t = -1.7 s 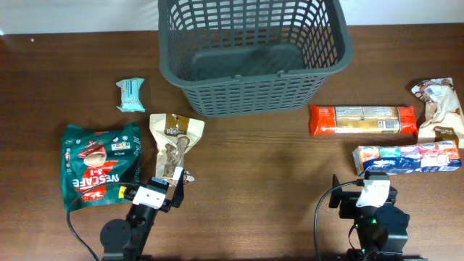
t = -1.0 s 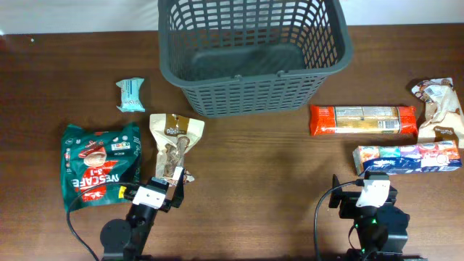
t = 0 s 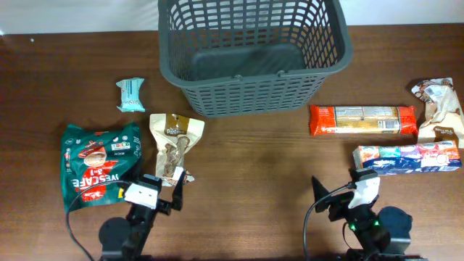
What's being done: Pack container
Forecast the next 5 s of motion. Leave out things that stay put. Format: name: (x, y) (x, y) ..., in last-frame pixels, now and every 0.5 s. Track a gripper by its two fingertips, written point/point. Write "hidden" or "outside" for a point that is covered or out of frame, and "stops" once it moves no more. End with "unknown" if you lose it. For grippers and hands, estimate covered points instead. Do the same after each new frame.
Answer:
green Nescafe bag: (101, 166) (101, 166) (101, 166) (101, 166) (101, 166) (102, 164) (98, 152) (65, 68) (152, 28) (250, 14) (267, 40)
robot's left gripper: (145, 160)/(182, 171) (109, 129)/(153, 136) (96, 112)/(139, 118) (37, 151)/(82, 144) (48, 155)/(80, 146) (81, 166)/(100, 158) (93, 151)/(93, 151) (43, 70)/(43, 70) outside outside (251, 17)/(254, 21)
robot's right gripper: (314, 178)/(347, 168) (342, 140)/(385, 132) (346, 118)/(388, 112) (343, 116)/(383, 114) (346, 121)/(388, 119) (346, 121)/(388, 119) (346, 122)/(388, 120) (346, 122)/(388, 120) (346, 127)/(387, 125) (345, 138)/(387, 137) (345, 140)/(387, 139)

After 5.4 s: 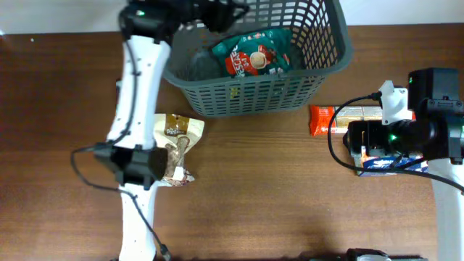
beige and brown snack pouch: (175, 149) (175, 149) (175, 149) (175, 149) (179, 148) (168, 141) (157, 134) (136, 110) (122, 30) (195, 9) (242, 25)
robot's left gripper: outside/(243, 6) (106, 22)/(139, 32) (133, 86)/(152, 88) (150, 134)/(167, 135) (158, 161)/(175, 161) (183, 159)/(183, 160) (162, 154)/(162, 154) (121, 128)/(121, 128) (66, 19)/(66, 19) outside (226, 27)/(226, 28)

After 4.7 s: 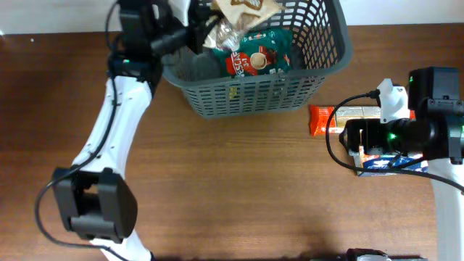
beige and brown snack pouch: (239, 13) (244, 33) (249, 53) (221, 62) stops
small light teal packet: hidden hidden (130, 95) (130, 95) (130, 95) (130, 95) (130, 95) (130, 95) (132, 97) (104, 22) (203, 21)
robot's left gripper: (220, 13)/(220, 13) (234, 37)/(234, 37) (233, 43)/(239, 46) outside (83, 37)/(116, 38) (115, 84)/(140, 83) (126, 100)/(147, 99) (127, 100)/(143, 99) (134, 103)/(137, 103) (104, 33)/(107, 33) outside
robot's right gripper: (341, 138)/(381, 137) (341, 140)/(381, 139) (341, 144)/(381, 143) (341, 147)/(381, 146) (341, 145)/(381, 144) (341, 145)/(381, 144) (341, 147)/(381, 147) (341, 151)/(381, 150) stops

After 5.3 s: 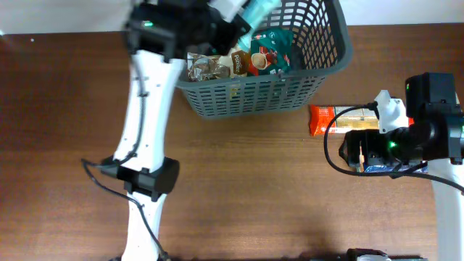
small light teal packet: (255, 20) (254, 43) (244, 53) (237, 59) stops
long orange biscuit pack: (363, 120) (363, 120) (363, 120) (363, 120) (363, 120) (363, 120) (363, 120) (363, 120) (363, 120) (377, 79) (392, 35)
robot's left gripper: (246, 27)/(248, 29) (244, 45)/(246, 46) (228, 44)/(246, 60) (211, 21)/(240, 45) (128, 6)/(173, 32) outside/(13, 42) outside/(16, 82) outside/(19, 86) stops
robot's right gripper: (341, 152)/(381, 152) (341, 155)/(381, 154) (341, 155)/(381, 155) (347, 121)/(390, 118) (379, 72)/(432, 73) (379, 74)/(423, 91) (376, 85)/(404, 113) (357, 102)/(373, 129) (348, 106)/(357, 135) (353, 114)/(354, 119) (376, 79)/(378, 85)

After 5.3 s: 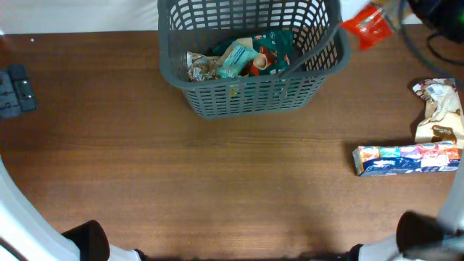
small light teal packet: (236, 59) (236, 59) (236, 59) (236, 60) (233, 65) stops
long orange biscuit pack: (402, 6) (337, 9) (289, 13) (277, 28) (266, 54) (261, 68) stops
robot's right gripper: outside (313, 5)/(318, 4) (284, 4)/(288, 3) (282, 44)/(285, 40) (280, 37)/(295, 16) outside outside (446, 84)/outside (439, 91)/outside (425, 107)/(448, 113) (433, 108)/(434, 108)

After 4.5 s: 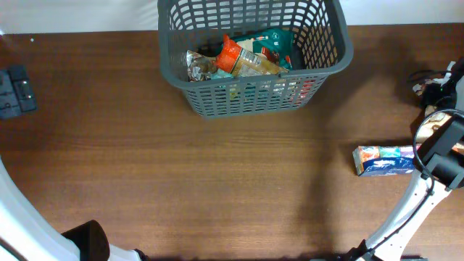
beige and brown snack pouch: (441, 112) (437, 109) (447, 29) (336, 6) (285, 17) (268, 42) (273, 59) stops
robot's right gripper: (425, 107)/(448, 113) (433, 108)/(434, 108) (456, 7)/(456, 7) outside outside (272, 34)/(274, 33) (285, 30)/(314, 19) (387, 25)/(438, 32) (429, 97)/(448, 134) (400, 133)/(411, 166) (397, 150)/(405, 181)

